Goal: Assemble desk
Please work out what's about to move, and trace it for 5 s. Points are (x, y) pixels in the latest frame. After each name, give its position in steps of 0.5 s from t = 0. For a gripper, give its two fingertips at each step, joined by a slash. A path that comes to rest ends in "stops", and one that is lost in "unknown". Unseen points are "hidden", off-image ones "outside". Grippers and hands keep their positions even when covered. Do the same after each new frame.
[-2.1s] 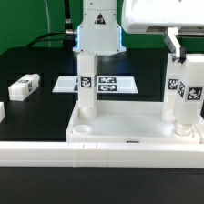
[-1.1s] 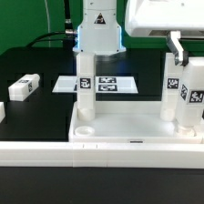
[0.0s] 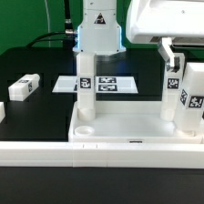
white desk leg with marker tags: (193, 101) (193, 101) (193, 101) (193, 101) (193, 101) (193, 101) (187, 101) (185, 100) (186, 100) stops
white desk top with two legs: (135, 123) (135, 123) (135, 123) (135, 123) (135, 123) (135, 123) (129, 122) (128, 122) (130, 124) (133, 125) (134, 125)
gripper: (179, 69)/outside (175, 66)/outside (175, 51)/outside (170, 64)/outside (171, 71)/outside (176, 76)/outside (182, 77)/(201, 77) (179, 76)/(200, 78) (180, 75)/(200, 79) (182, 76)/(198, 80) (186, 77)/(196, 81)

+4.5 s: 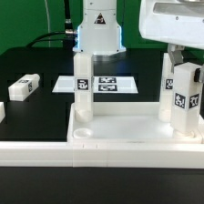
white desk leg with marker tags: (187, 100) (187, 100) (187, 101) (187, 101) (187, 101) (187, 101) (187, 101) (187, 101) (188, 101) (190, 102) (191, 102)
gripper: (182, 76)/(198, 80) (186, 77)/(196, 81) (181, 74)/outside (175, 74)/outside (171, 76)/outside (168, 78)/outside (176, 79)/outside (180, 79)/(201, 80) (180, 79)/(200, 82) (182, 79)/(197, 83) (181, 78)/(200, 85)

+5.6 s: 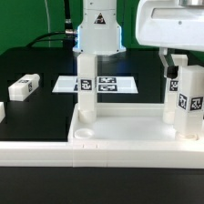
white desk leg with marker tags: (191, 102) (191, 102) (191, 102) (187, 103) (186, 103) (187, 103) (189, 103) stops
white desk top with two legs: (136, 126) (136, 126) (136, 126) (131, 125) (129, 124) (132, 125) (135, 125) stops
gripper: (175, 78)/outside (172, 80)/outside (169, 82)/outside (177, 82)/(202, 82) (179, 82)/(200, 83) (179, 81)/(199, 84) (182, 81)/(198, 85) (189, 81)/(199, 86) (181, 79)/outside (174, 80)/outside (173, 82)/outside

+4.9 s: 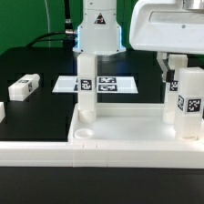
white desk leg with marker tags: (190, 104) (190, 104) (190, 104) (189, 104) (189, 104) (190, 105) (190, 105) (190, 105) (190, 105) (189, 105) (186, 105)
white desk top with two legs: (136, 126) (136, 126) (135, 125) (134, 125) (134, 125) (136, 125) (136, 125) (136, 125) (136, 125) (135, 125) (128, 124)
gripper: (174, 82)/outside (172, 83)/outside (181, 84)/(202, 85) (182, 84)/(202, 85) (184, 83)/(202, 87) (186, 83)/(201, 88) (184, 82)/outside (174, 81)/outside (173, 83)/outside (170, 85)/outside (180, 86)/(201, 86)

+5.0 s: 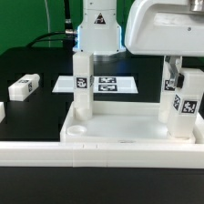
white desk leg with marker tags: (186, 105) (186, 105) (185, 105) (188, 106) (190, 107) (190, 107) (190, 107) (190, 107) (190, 107) (188, 106) (187, 106)
white desk top with two legs: (128, 124) (129, 124) (130, 125) (135, 125) (136, 126) (136, 126) (136, 126) (136, 126) (136, 126) (132, 124) (132, 124)
gripper: (180, 86)/(201, 86) (180, 86)/(201, 87) (179, 85)/(198, 89) (184, 86)/(198, 90) (187, 85)/(199, 91) (180, 82)/outside (177, 83)/outside (174, 85)/outside (169, 87)/outside (175, 87)/(202, 88) (179, 87)/(199, 89)

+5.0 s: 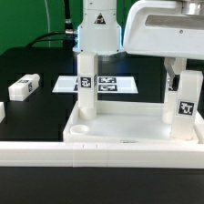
white desk leg with marker tags: (187, 106) (185, 106) (185, 106) (186, 106) (186, 106) (186, 106) (186, 106) (185, 106) (182, 106) (167, 104) (169, 103)
white desk top with two legs: (132, 124) (133, 124) (133, 124) (133, 124) (133, 124) (133, 124) (132, 124) (130, 121) (129, 120) (123, 116) (121, 120)
gripper: (179, 87)/(199, 89) (178, 86)/(197, 90) (181, 86)/(194, 91) (183, 85)/(197, 91) (172, 84)/outside (168, 85)/outside (166, 86)/outside (176, 88)/(197, 88) (176, 87)/(196, 89) (162, 85)/(180, 90) (152, 83)/(173, 90)

